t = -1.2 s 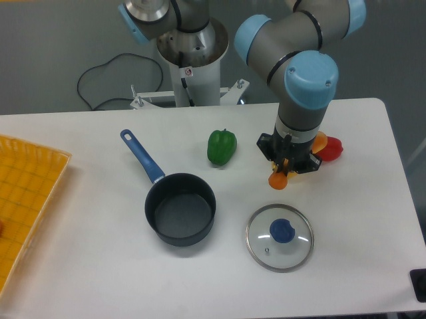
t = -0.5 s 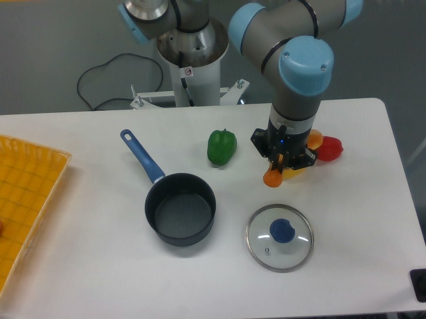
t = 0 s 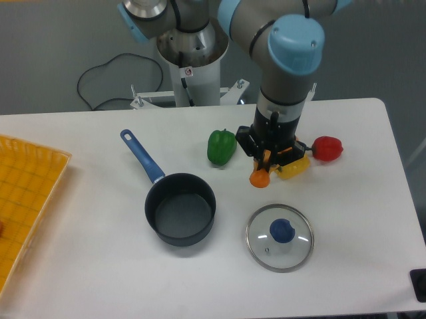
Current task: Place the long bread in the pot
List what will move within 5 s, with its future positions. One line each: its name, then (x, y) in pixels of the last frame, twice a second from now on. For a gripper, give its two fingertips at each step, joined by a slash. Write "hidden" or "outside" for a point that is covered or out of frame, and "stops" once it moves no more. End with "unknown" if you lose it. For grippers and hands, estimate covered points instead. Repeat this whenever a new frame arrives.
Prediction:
long orange bread: (274, 160) (253, 167) (220, 183) (188, 197) (169, 204) (167, 208) (165, 212) (164, 212) (167, 211) (168, 214) (168, 217)
gripper: (265, 171)/(260, 169) (255, 176)/(250, 176) (230, 190)/(225, 189) (171, 201)/(166, 199) (152, 209)/(147, 207) (152, 213)/(147, 211) (150, 221)/(145, 218) (149, 220)/(144, 217) (154, 224)/(147, 220) (161, 228)/(142, 217) (168, 231)/(136, 211)

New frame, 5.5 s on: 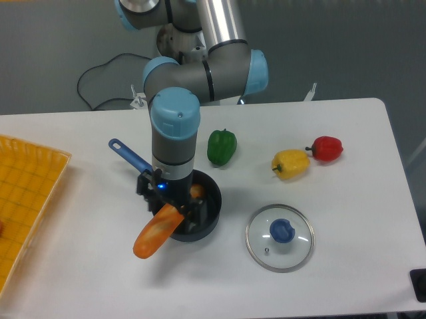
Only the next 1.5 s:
gripper: (185, 228)/(151, 209) (243, 214)/(207, 201) (293, 190)/(258, 174) (300, 183)/(270, 159)

